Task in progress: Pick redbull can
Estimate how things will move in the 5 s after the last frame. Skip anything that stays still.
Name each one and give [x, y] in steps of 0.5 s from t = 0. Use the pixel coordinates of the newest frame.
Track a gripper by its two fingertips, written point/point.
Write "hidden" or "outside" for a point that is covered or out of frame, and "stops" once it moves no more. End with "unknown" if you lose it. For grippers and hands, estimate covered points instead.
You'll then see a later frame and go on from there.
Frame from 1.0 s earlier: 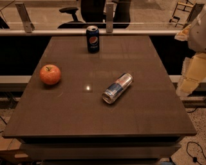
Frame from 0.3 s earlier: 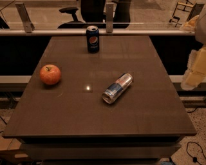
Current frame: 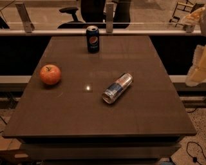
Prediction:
robot gripper: [180, 21]/[189, 85] [170, 19]/[191, 84] [159, 20]/[191, 82] [149, 22]/[191, 81] [136, 30]/[183, 82] [127, 38]/[174, 83] [120, 45]/[165, 85] [114, 51]/[158, 88] [111, 57]/[152, 93] [109, 62]/[150, 96] [106, 68]/[148, 100]

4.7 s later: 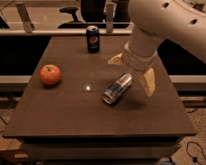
silver and blue Red Bull can: [117, 88] [117, 88] [119, 89] [122, 92] [124, 94] [121, 91] [121, 88] [122, 79] [124, 70] [125, 63] [127, 60]
robot gripper: [108, 63]/[149, 96] [105, 70]/[148, 102] [107, 77]/[143, 104] [111, 84]/[137, 103] [116, 91]/[131, 102] [112, 88]/[126, 99] [112, 85]/[125, 97] [112, 77]/[125, 89] [113, 68]/[126, 81] [114, 60]/[127, 74] [116, 56]/[130, 71]

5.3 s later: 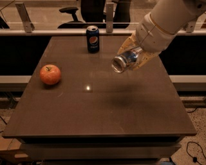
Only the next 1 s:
silver and blue Red Bull can: [129, 58] [129, 54] [130, 51]
robot gripper: [118, 54]/[132, 70] [117, 50]/[132, 66] [118, 46]/[133, 63]

